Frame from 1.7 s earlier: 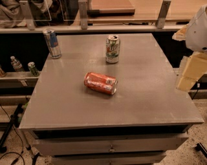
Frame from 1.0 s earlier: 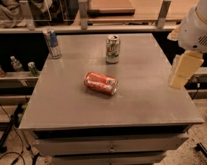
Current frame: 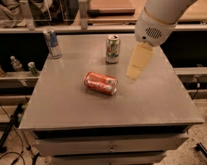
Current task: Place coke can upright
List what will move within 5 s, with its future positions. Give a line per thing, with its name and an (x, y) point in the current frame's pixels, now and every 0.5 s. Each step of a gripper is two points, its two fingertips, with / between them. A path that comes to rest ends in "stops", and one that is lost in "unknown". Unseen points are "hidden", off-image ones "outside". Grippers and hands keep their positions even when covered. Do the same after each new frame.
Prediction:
robot gripper: (130, 82)/(140, 35) (127, 81)/(137, 35) (116, 81)/(127, 36) (102, 81)/(114, 36) (94, 83)/(109, 42) (88, 85)/(108, 50) (87, 88)/(109, 56) (86, 90)/(109, 60) (84, 94)/(105, 63) (82, 97)/(100, 65) (85, 95)/(97, 70)

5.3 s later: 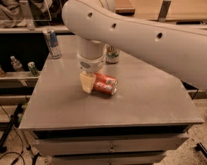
red coke can: (101, 83) (102, 78) (103, 72) (103, 66) (99, 59) (91, 60) (82, 61) (77, 63) (73, 66) (71, 70) (71, 72)
robot gripper: (90, 92)/(96, 74) (90, 84)/(96, 68) (90, 77)/(96, 61) (89, 69)/(95, 54) (86, 63)/(92, 46) (80, 62)/(86, 44) (73, 62)/(80, 43) (67, 64)/(76, 44) (63, 67)/(72, 48) (61, 70)/(70, 51) (61, 72)/(70, 54)

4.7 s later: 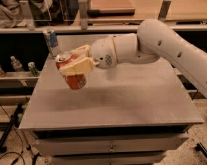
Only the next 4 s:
red coke can: (71, 71) (70, 73) (70, 75) (70, 77) (70, 78) (69, 78) (71, 79) stops
robot gripper: (61, 71)/(70, 53) (61, 73)/(70, 55) (61, 76)/(70, 58) (61, 78)/(70, 61) (61, 78)/(70, 61) (61, 79)/(69, 61) (64, 86)/(72, 58) (69, 92)/(76, 54) (76, 90)/(79, 54)

